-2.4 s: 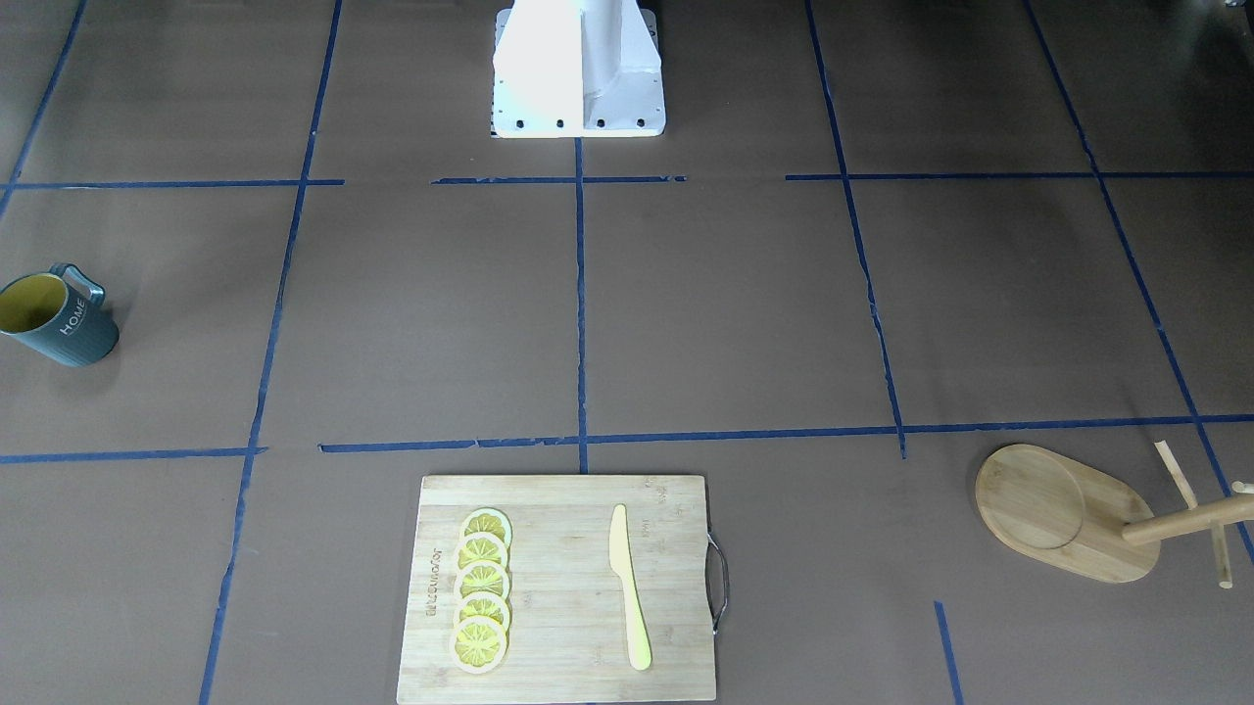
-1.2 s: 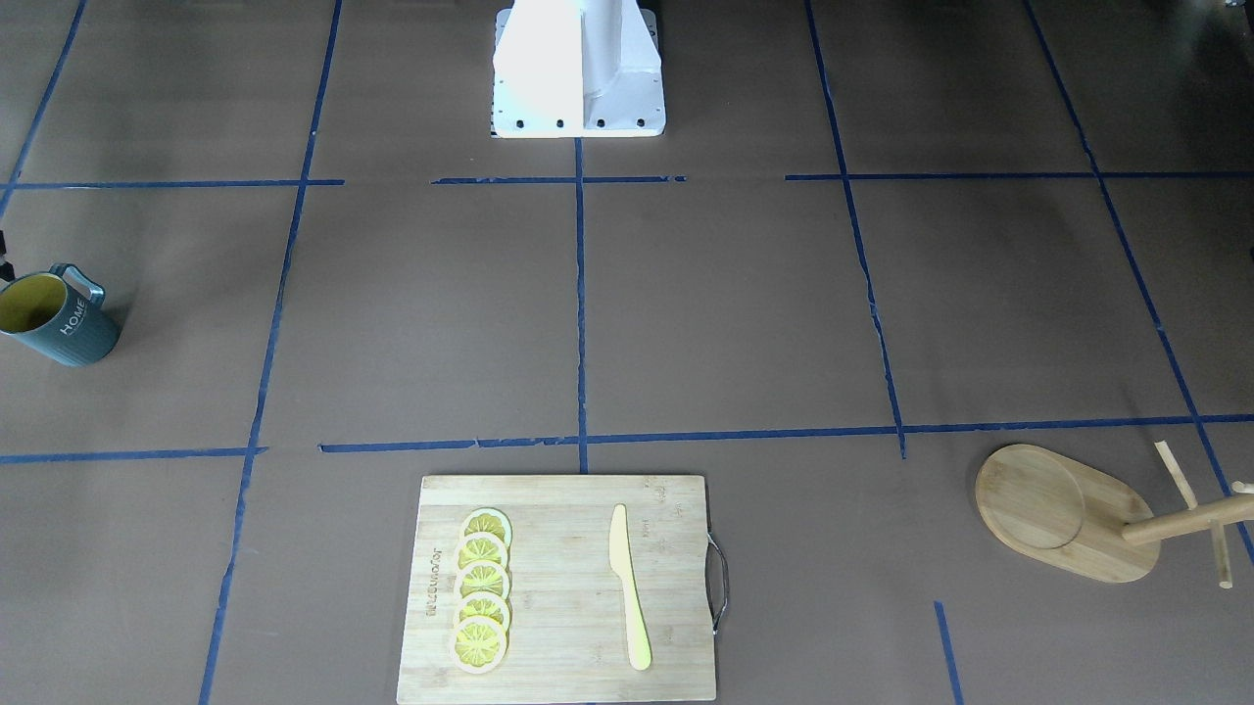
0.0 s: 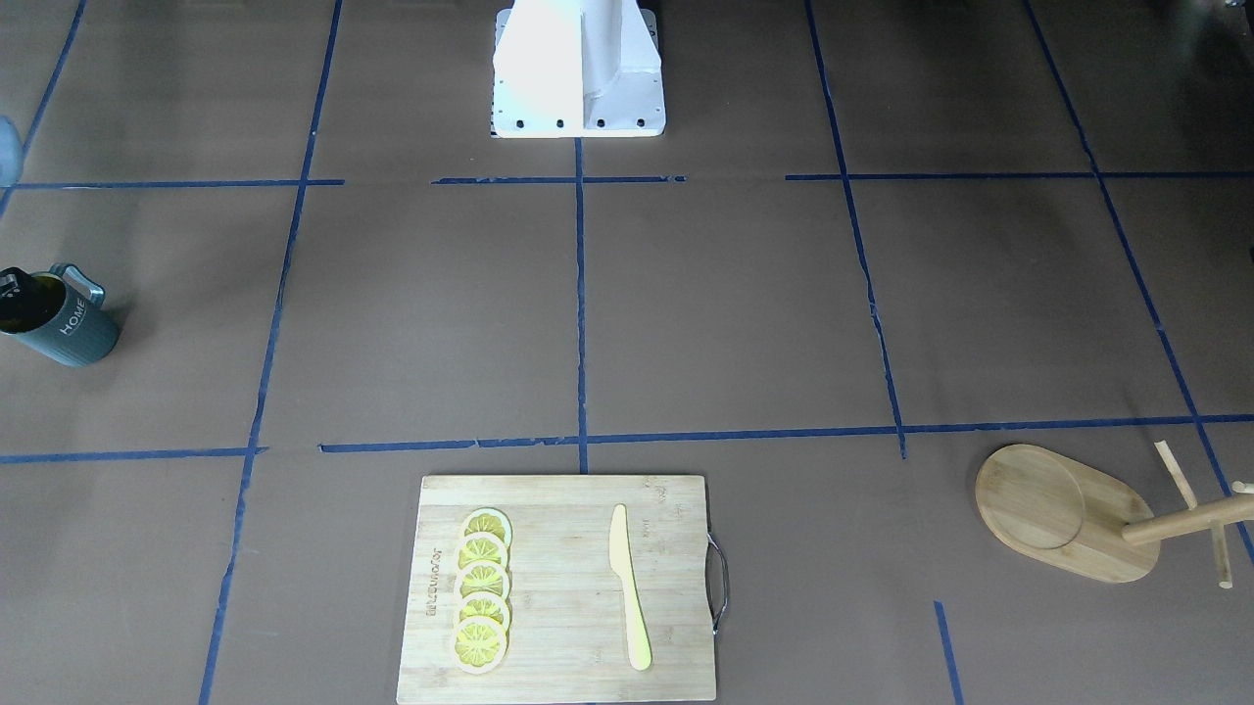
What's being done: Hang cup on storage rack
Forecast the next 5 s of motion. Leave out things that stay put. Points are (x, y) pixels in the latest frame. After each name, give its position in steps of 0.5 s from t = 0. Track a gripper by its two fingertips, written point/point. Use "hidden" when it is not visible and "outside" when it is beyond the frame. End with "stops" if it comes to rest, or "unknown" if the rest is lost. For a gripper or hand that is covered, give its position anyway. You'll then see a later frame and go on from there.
blue mug: (59, 317) (60, 316) (99, 314) (212, 312) (323, 308) (420, 299) (516, 290) (580, 286) stops
robot's right gripper: (49, 320)/outside (30, 336)/(24, 338) (36, 333)/(32, 334) (102, 332)/(98, 333) (299, 313)/(295, 313) (449, 283)/(446, 282) (535, 278)/(532, 276) (553, 281)/(550, 279) (560, 287)/(551, 283) (579, 284)/(524, 264) (527, 256)/(452, 240)

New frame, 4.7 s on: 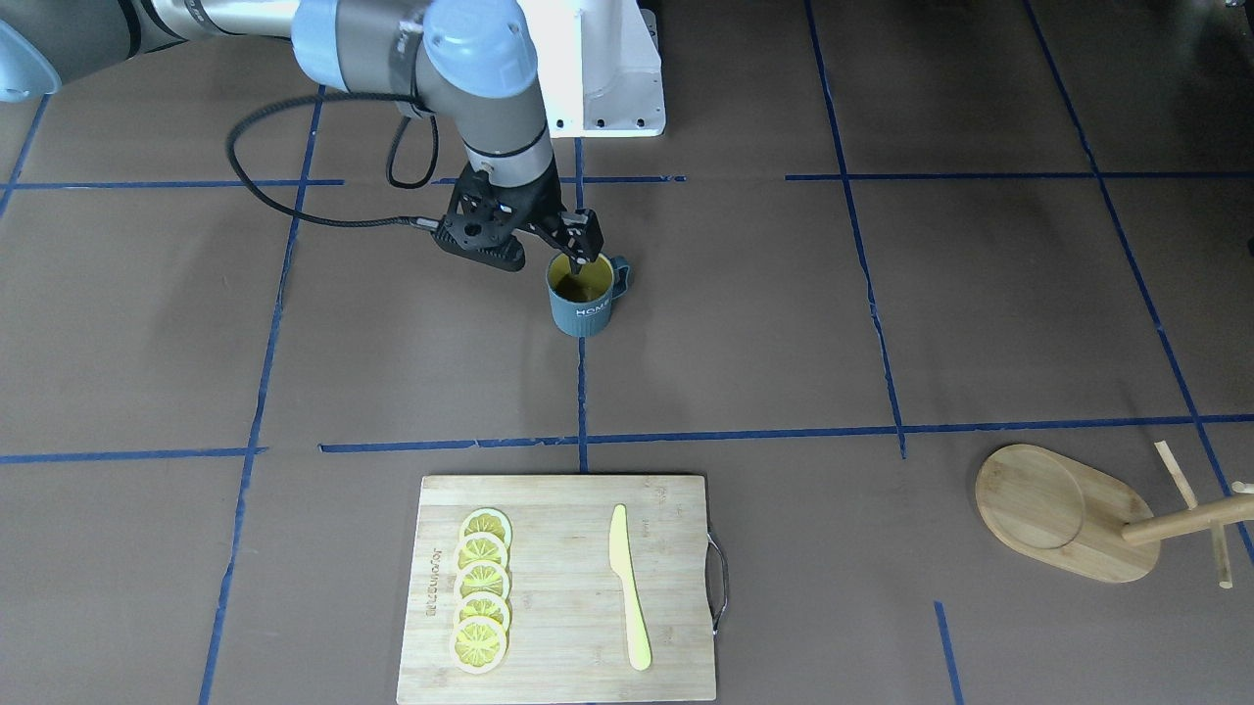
robot's left gripper: outside/(1252, 251) outside/(1252, 247) outside/(1250, 238) outside/(1250, 233) outside/(1252, 236) outside outside/(1246, 252) (1141, 320)/(1068, 274) (940, 333)/(882, 282) (783, 320)/(740, 268) (674, 295)/(640, 247)
robot's right gripper: (573, 267)/(504, 246) (457, 275)/(377, 262) (204, 319)/(111, 319) outside outside outside outside outside outside stops

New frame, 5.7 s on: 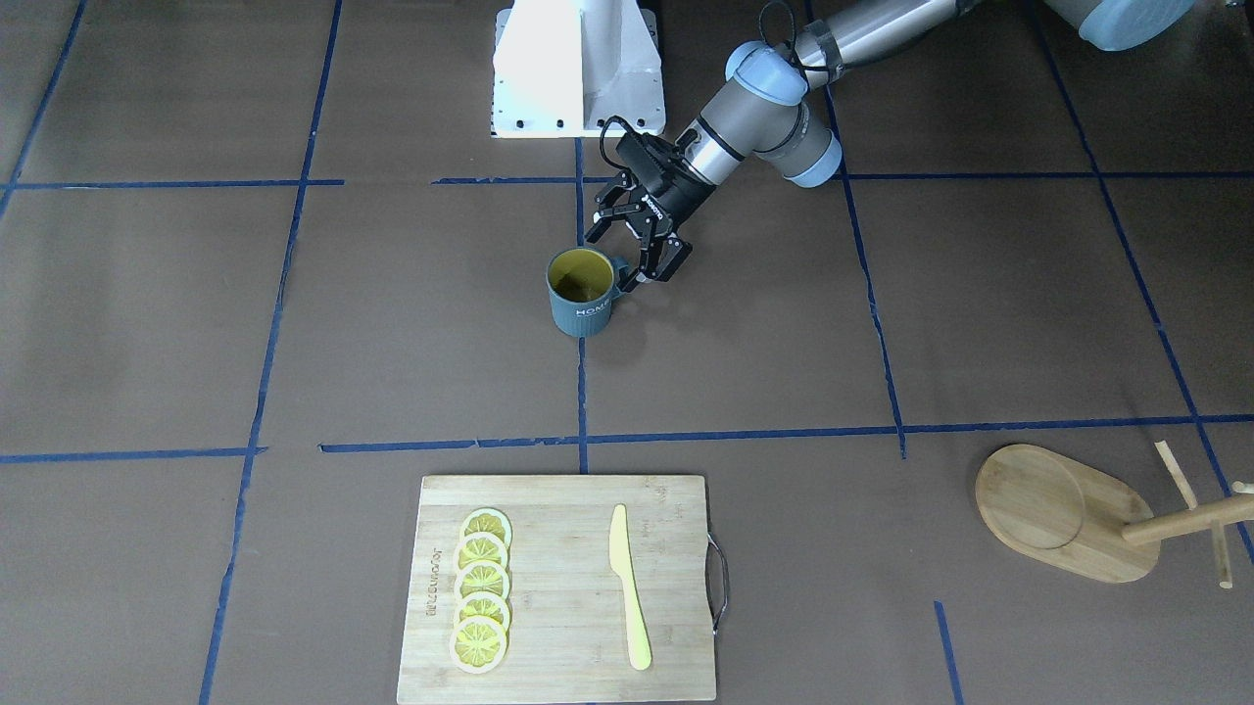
blue mug: (584, 292) (584, 292) (580, 292) (576, 292) (585, 298) (661, 328) (780, 368) (899, 407) (1000, 418) (1096, 422) (1149, 432)
robot's left gripper: (620, 290)/(587, 244) (616, 293)/(585, 248) (612, 294)/(586, 259) (601, 287)/(593, 276) (604, 289)/(594, 278) (618, 298)/(606, 287) (667, 312)/(657, 305) (857, 356)/(851, 354) (984, 366)/(985, 368) (1070, 360)/(1081, 364) (1145, 393)/(1165, 397)

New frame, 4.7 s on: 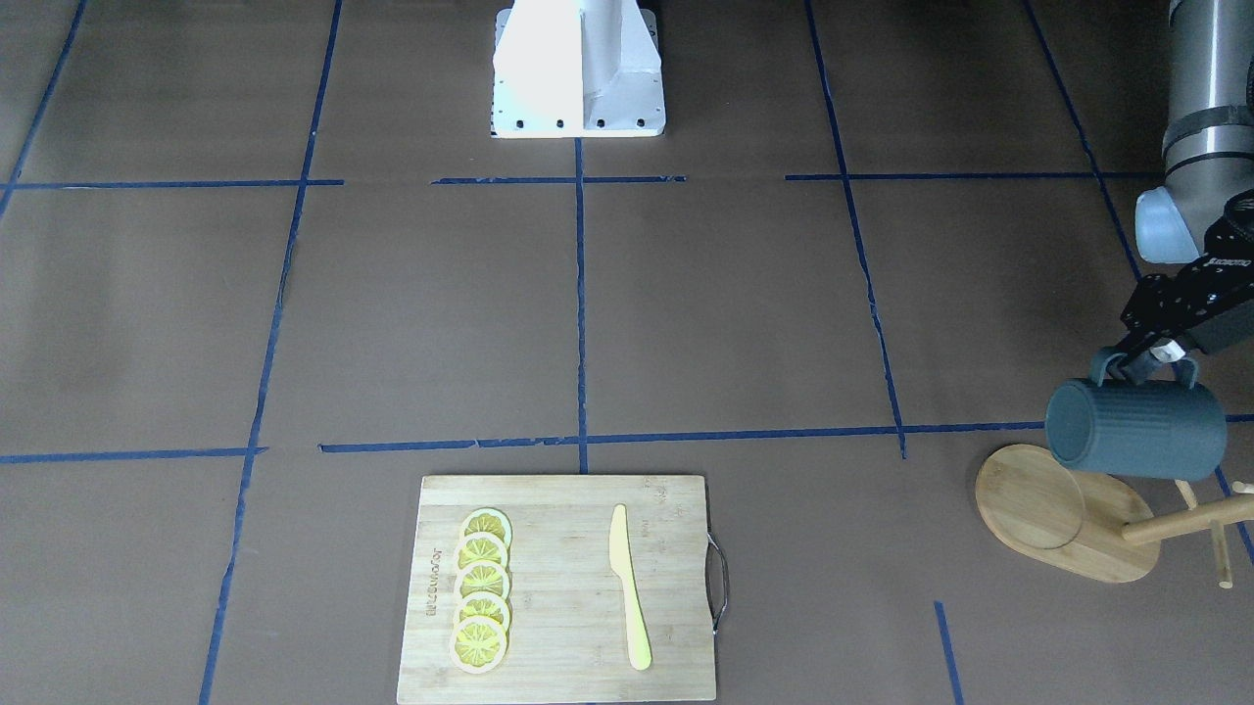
blue mug: (1136, 423) (1158, 439) (1179, 456) (1196, 469) (1201, 473) (1203, 482) (1206, 491) stops
robot's left gripper: (1108, 373)/(1123, 378) (1167, 402)/(1189, 407) (1185, 416)/(1208, 420) (1190, 420)/(1212, 425) (1195, 429)/(1217, 434) (1198, 434)/(1219, 439) (1182, 429)/(1243, 445) (1170, 409)/outside (1146, 372)/(1194, 375) (1197, 342)/(1212, 327) (1223, 358)/(1203, 330)

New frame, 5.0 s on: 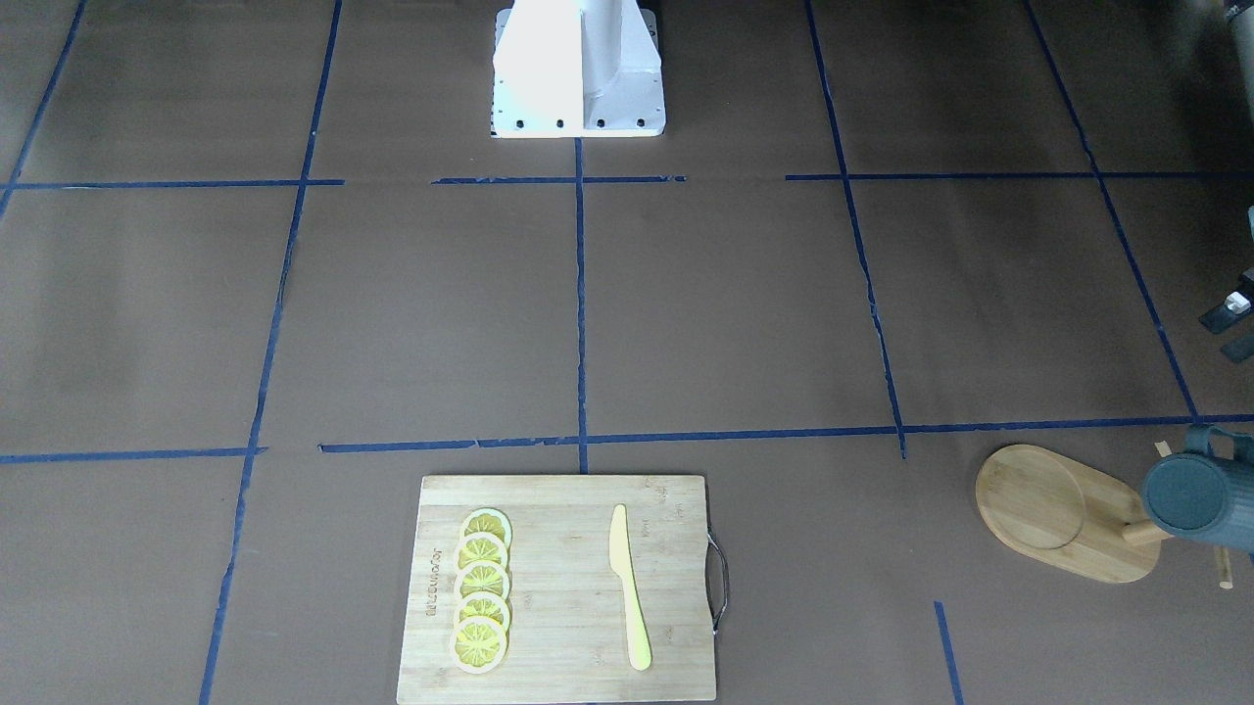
robot's left gripper: (1222, 357)/(1204, 330) outside/(1207, 353) outside/(1248, 389) outside outside outside outside outside outside stops

